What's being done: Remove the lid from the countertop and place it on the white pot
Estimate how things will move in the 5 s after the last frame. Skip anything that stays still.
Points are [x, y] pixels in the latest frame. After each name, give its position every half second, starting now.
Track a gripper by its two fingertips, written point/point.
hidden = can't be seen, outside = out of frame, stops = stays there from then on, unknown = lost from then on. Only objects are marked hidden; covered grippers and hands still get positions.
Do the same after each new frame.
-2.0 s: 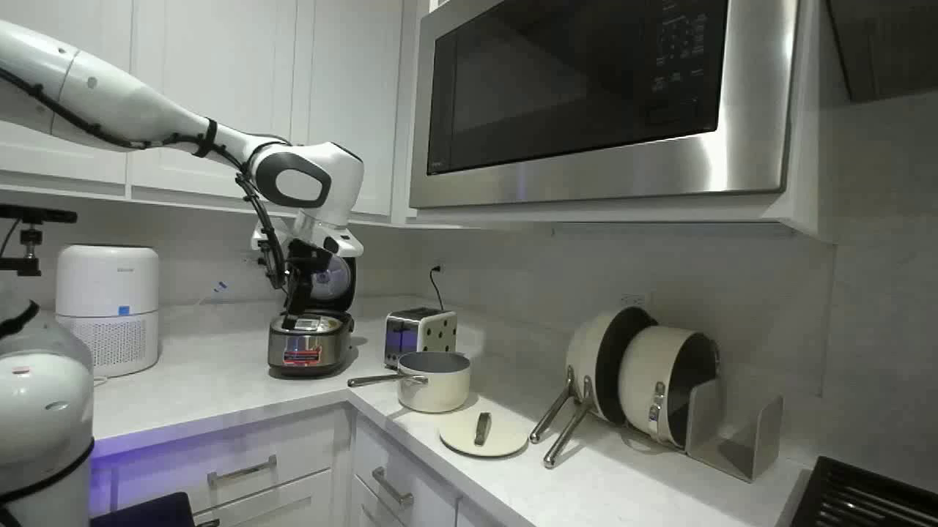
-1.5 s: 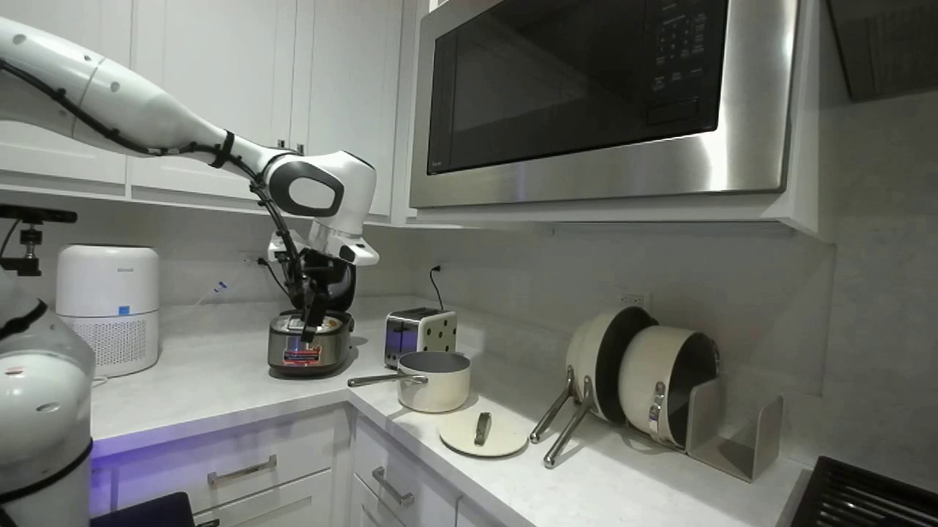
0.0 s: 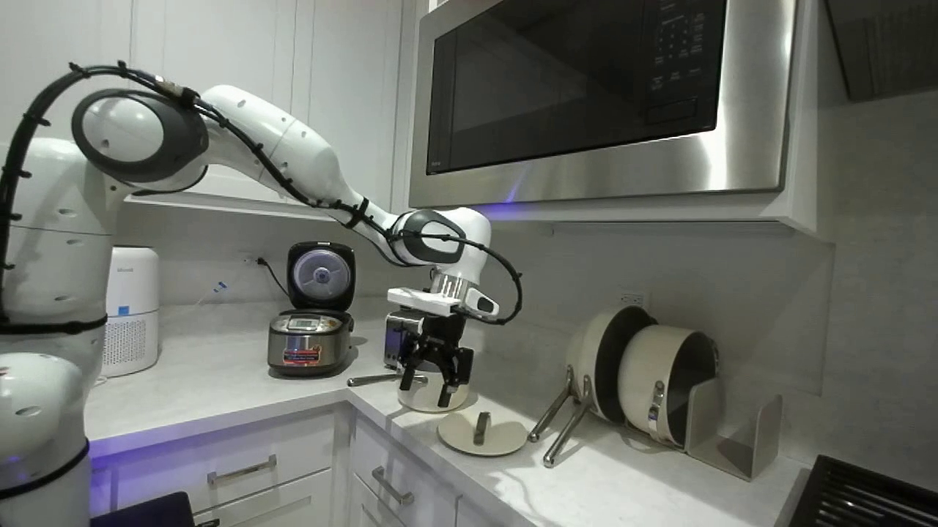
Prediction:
gripper: [443, 405]/[407, 390] [461, 428]/[417, 413] [465, 438]/[422, 422] [478, 439]/[437, 427] [478, 437]/[440, 425] [484, 436]/[445, 425] [486, 428]/[447, 418] [493, 418]/[455, 410] [500, 418]/[461, 410] stops

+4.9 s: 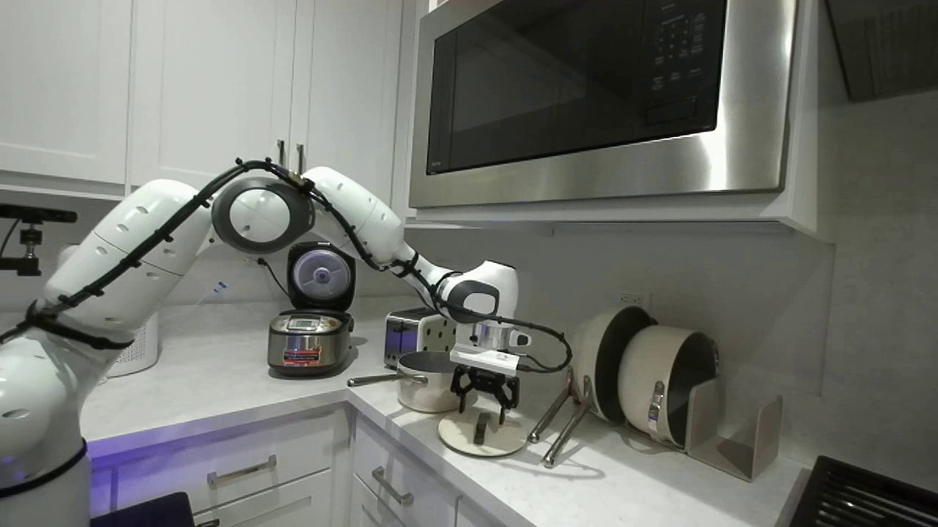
cream pot lid with metal handle: [484, 432] [484, 432] [485, 432] [484, 431] [481, 430] [473, 428] [461, 425] [448, 422] [415, 420] [376, 417] [353, 419]
gripper: [500, 421]/[464, 412] [496, 428]/[474, 423] [489, 426]/[480, 423] [489, 425]/[480, 423] [484, 424]/[475, 420] [483, 422]/[474, 418] [473, 415]/[465, 410] [454, 413]/[446, 408] [422, 418]/[415, 412] [381, 413]/[375, 408] [351, 416]/[346, 411]

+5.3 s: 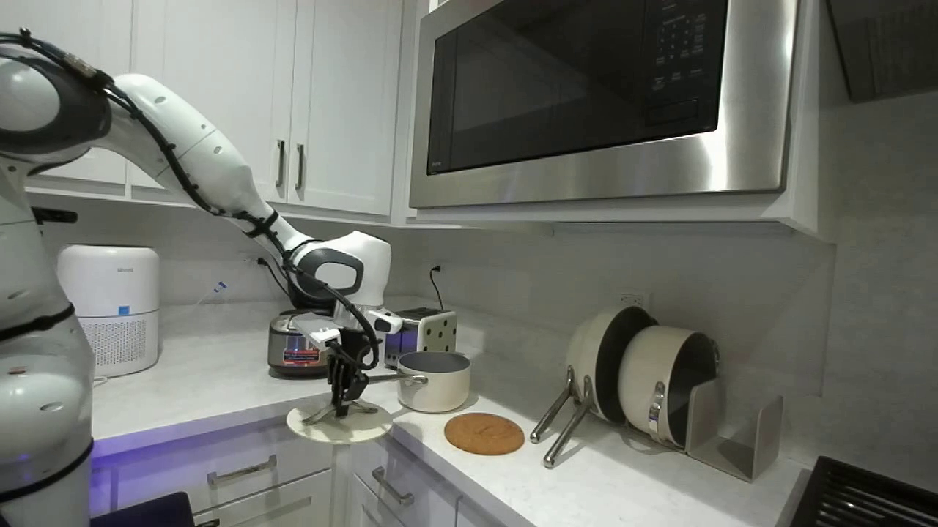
cream pot lid with metal handle: [339, 420] [336, 412] [328, 396] [333, 378] [340, 363] [350, 359] [374, 360] [392, 354] [408, 350] [419, 350] [423, 351]
gripper: [343, 414]/[337, 409] [338, 407]/[333, 402] [327, 391]/[323, 387] [331, 374]/[328, 370] [341, 357]/[338, 354] [350, 354]/[347, 351] [373, 355]/[369, 353] [393, 349]/[389, 346] [407, 344]/[403, 341] [420, 344]/[416, 341] [424, 347]/[420, 345]

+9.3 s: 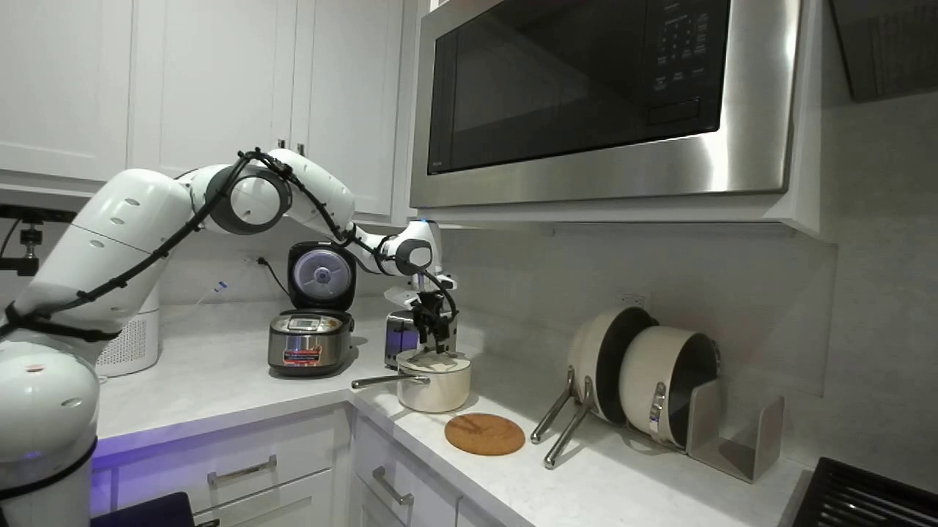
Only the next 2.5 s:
gripper: [440, 352]/[424, 343] [415, 357]/[401, 347] [398, 357]/[385, 348] [375, 358]/[360, 350] [363, 355]/[348, 348] [351, 335]/[335, 329]

